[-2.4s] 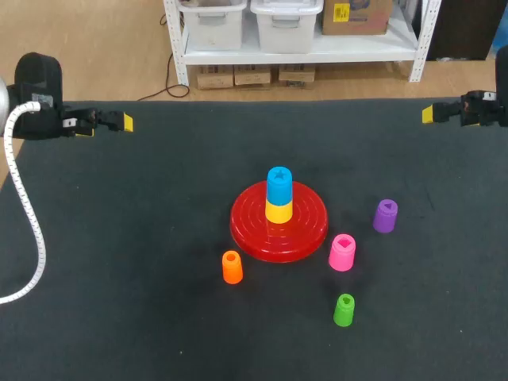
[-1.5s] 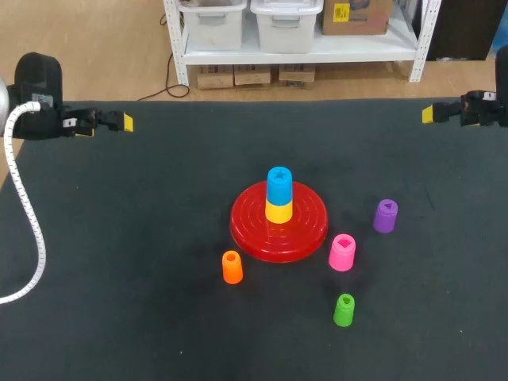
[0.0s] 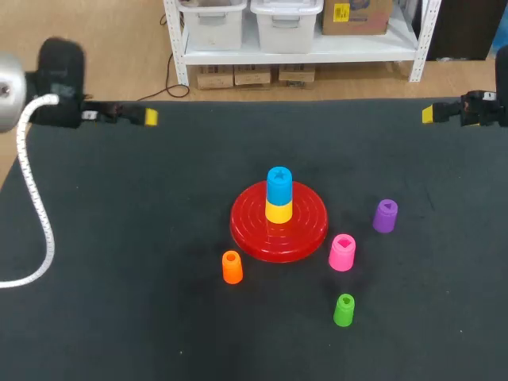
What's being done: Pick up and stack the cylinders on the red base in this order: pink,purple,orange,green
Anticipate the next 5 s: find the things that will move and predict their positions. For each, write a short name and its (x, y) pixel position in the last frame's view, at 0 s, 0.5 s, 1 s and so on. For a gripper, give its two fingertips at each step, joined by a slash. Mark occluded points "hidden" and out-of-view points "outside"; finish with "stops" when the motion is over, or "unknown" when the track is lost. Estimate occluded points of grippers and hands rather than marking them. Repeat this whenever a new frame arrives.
robot's left gripper: (114, 117)/(151, 120) (165, 124)/(194, 148) (134, 148)/(136, 186) (122, 137)/(109, 177) (110, 124)/(102, 159) (103, 126)/(99, 164) (96, 124)/(96, 162) stops
robot's right gripper: (426, 118)/(462, 120) (426, 118)/(462, 120) (426, 118)/(462, 120) (426, 118)/(462, 120) (426, 118)/(462, 120) (426, 118)/(462, 120) (426, 118)/(462, 120) (426, 118)/(462, 120) (426, 118)/(462, 120) (395, 126)/(432, 118) (345, 182)/(376, 154)

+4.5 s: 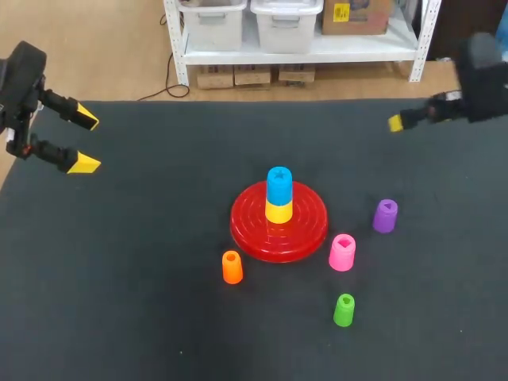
pink cylinder: (342, 252) (342, 252) (342, 252) (342, 252) (342, 252) (342, 252) (342, 253) (344, 247) (341, 225) (325, 199) (309, 172)
robot's right gripper: (395, 126)/(432, 118) (345, 182)/(376, 154) (341, 244)/(364, 208) (340, 259)/(364, 223) (338, 260)/(361, 224) (339, 259)/(359, 226) (340, 256)/(352, 235) (343, 251)/(352, 236) (350, 233)/(360, 219) (348, 232)/(358, 218) (327, 175)/(337, 160)

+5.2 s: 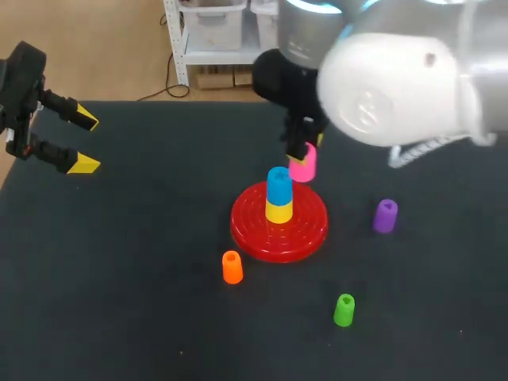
pink cylinder: (302, 162) (294, 163) (287, 165) (279, 166) stops
robot's right gripper: (303, 162)/(314, 146) (278, 159)/(288, 144) (273, 161)/(284, 146) (275, 164)/(286, 150) (283, 170)/(294, 157) (266, 162)/(286, 135) (301, 158)/(333, 119) (348, 175)/(384, 143) (348, 192)/(382, 157) (368, 212)/(404, 184) (374, 223)/(409, 198)

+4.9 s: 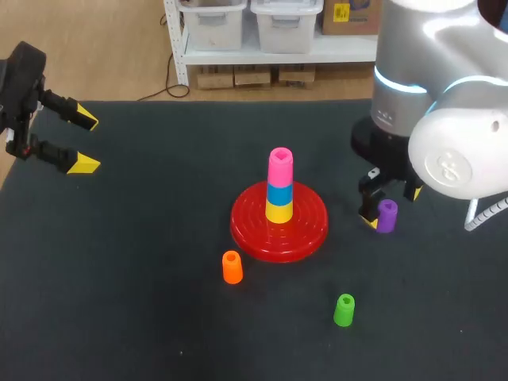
purple cylinder: (386, 216) (386, 216) (386, 216) (386, 208) (386, 200) (386, 191) (336, 163) (286, 134) (284, 143) (281, 145) (283, 148)
robot's right gripper: (374, 223)/(409, 198) (372, 224)/(407, 199) (375, 216)/(403, 196) (381, 214)/(399, 201) (379, 214)/(395, 203) (382, 190)/(395, 180) (323, 121)/(334, 108) (280, 132)/(290, 119) (277, 141)/(287, 129) (276, 143)/(286, 131) (279, 146)/(289, 134)

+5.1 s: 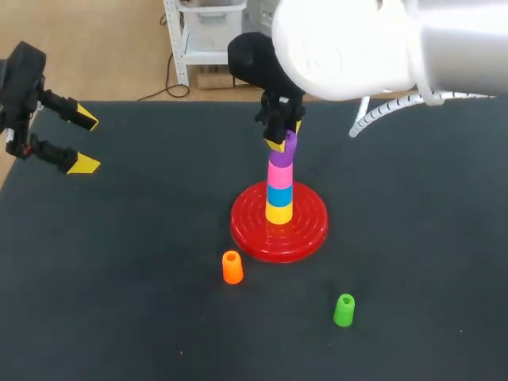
orange cylinder: (232, 268) (232, 268) (232, 268) (232, 268) (232, 268) (232, 268) (232, 268) (232, 268) (233, 258) (243, 202) (261, 121)
robot's right gripper: (280, 148)/(290, 136) (277, 151)/(287, 138) (274, 151)/(283, 138) (270, 152)/(284, 135) (254, 162)/(276, 118) (232, 261)/(239, 212) (234, 283)/(241, 238) (230, 277)/(239, 236) (230, 267)/(233, 254) (234, 200)/(240, 187) (261, 111)/(270, 98)

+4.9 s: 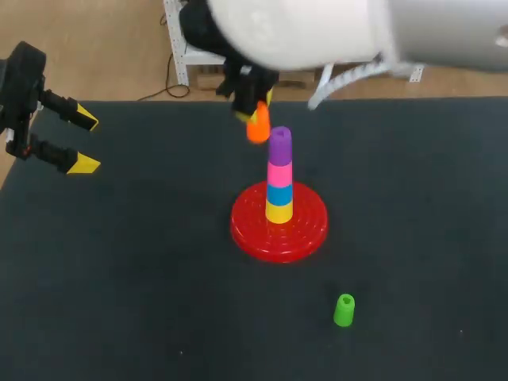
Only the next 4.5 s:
orange cylinder: (258, 122) (275, 116) (280, 120) (281, 121) (280, 120) (280, 115) (281, 121) stops
robot's right gripper: (253, 120)/(262, 107) (272, 114)/(282, 102) (275, 117)/(286, 106) (276, 117)/(287, 106) (275, 118)/(286, 107) (277, 112)/(288, 101) (276, 118)/(287, 107) (277, 121)/(287, 111) (277, 123)/(288, 114) (265, 112)/(293, 85)

